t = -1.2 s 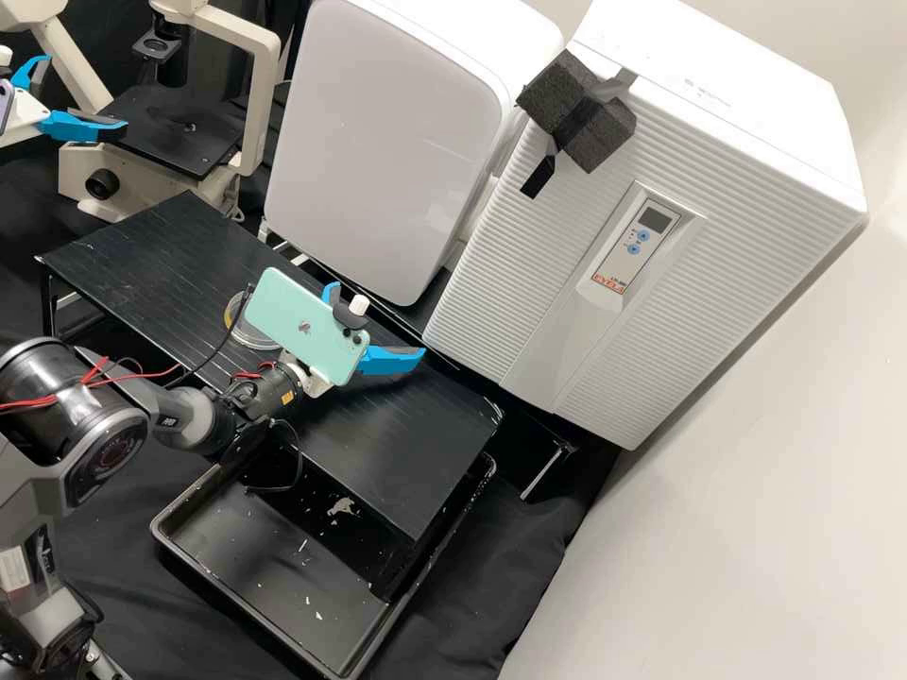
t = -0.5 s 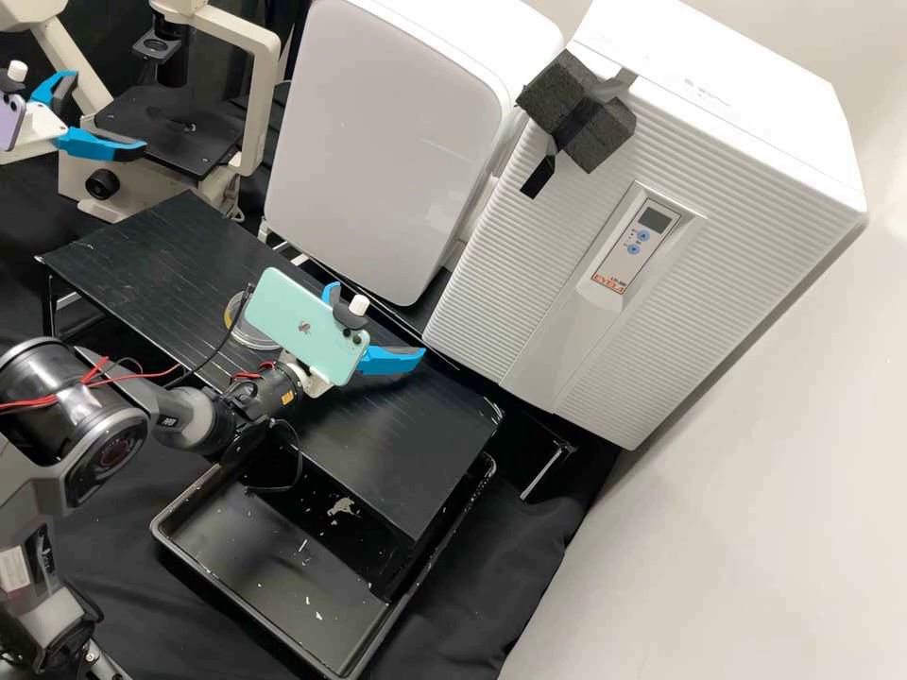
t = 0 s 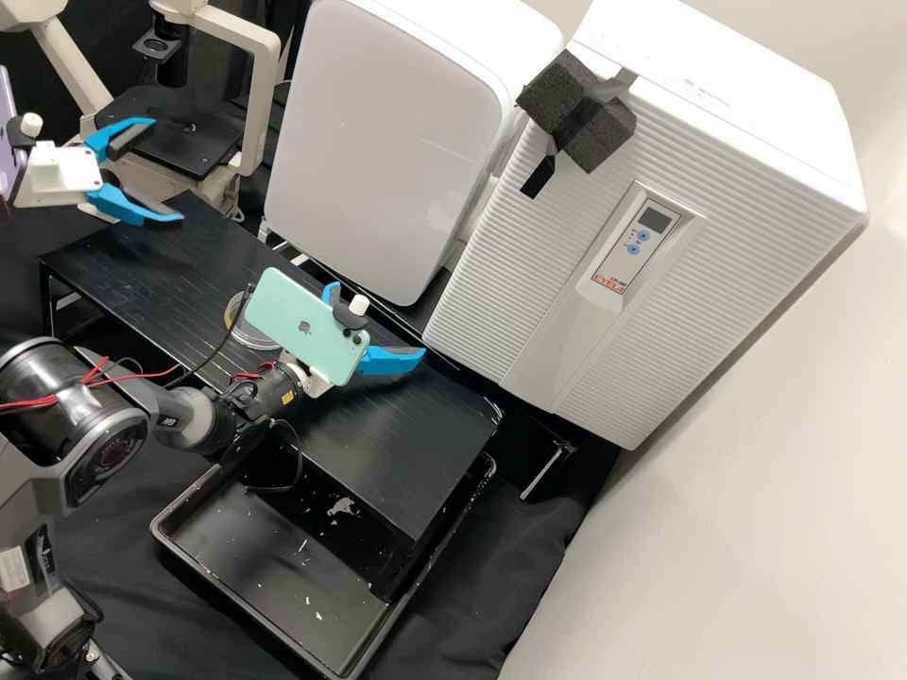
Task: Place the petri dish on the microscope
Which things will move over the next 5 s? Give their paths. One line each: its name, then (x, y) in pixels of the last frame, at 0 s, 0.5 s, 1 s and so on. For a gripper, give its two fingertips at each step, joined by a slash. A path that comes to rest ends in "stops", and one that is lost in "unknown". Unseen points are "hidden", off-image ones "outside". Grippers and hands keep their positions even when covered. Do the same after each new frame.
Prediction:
clear petri dish: (261, 319) (261, 319) (261, 319) (261, 319) (261, 319) (261, 319) (261, 318) (262, 316) (245, 290) (193, 179) (161, 131)
left gripper: (184, 217)/(154, 120) (200, 301)/(216, 206) (213, 340)/(242, 254) (230, 354)/(259, 269) (241, 361)/(275, 277) (245, 360)/(277, 279) (254, 352)/(275, 283) (262, 339)/(276, 288) (246, 310)/(256, 259) (199, 196)/(189, 145) (176, 144)/(149, 103)

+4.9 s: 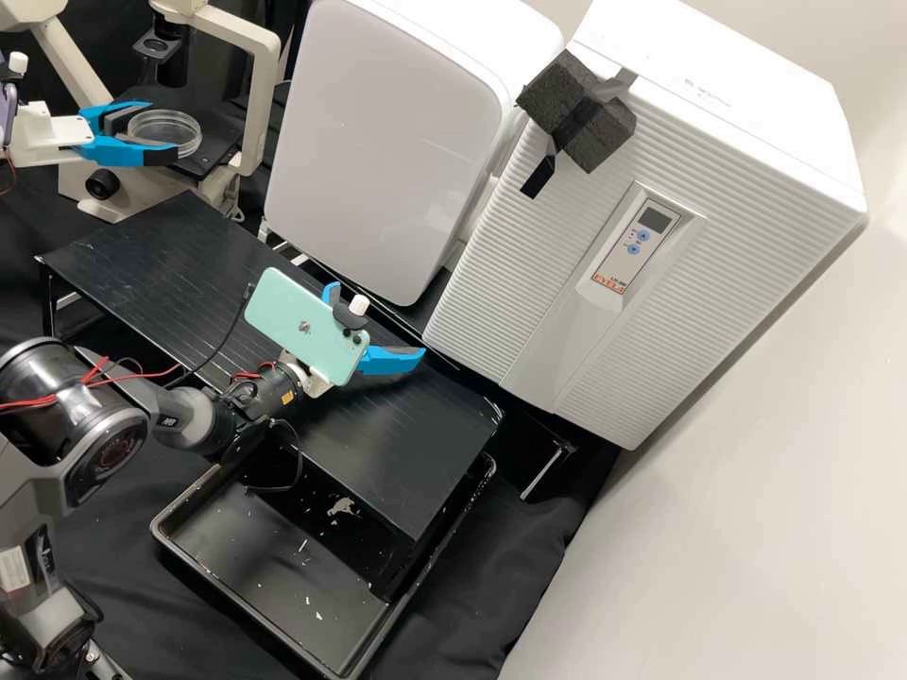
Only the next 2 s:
clear petri dish: (164, 133) (147, 120) (159, 115) (163, 114) (167, 114)
left gripper: (179, 147)/(153, 105) (166, 132)/(132, 94) (180, 123)/(142, 88) (185, 126)/(142, 86) (191, 129)/(143, 84)

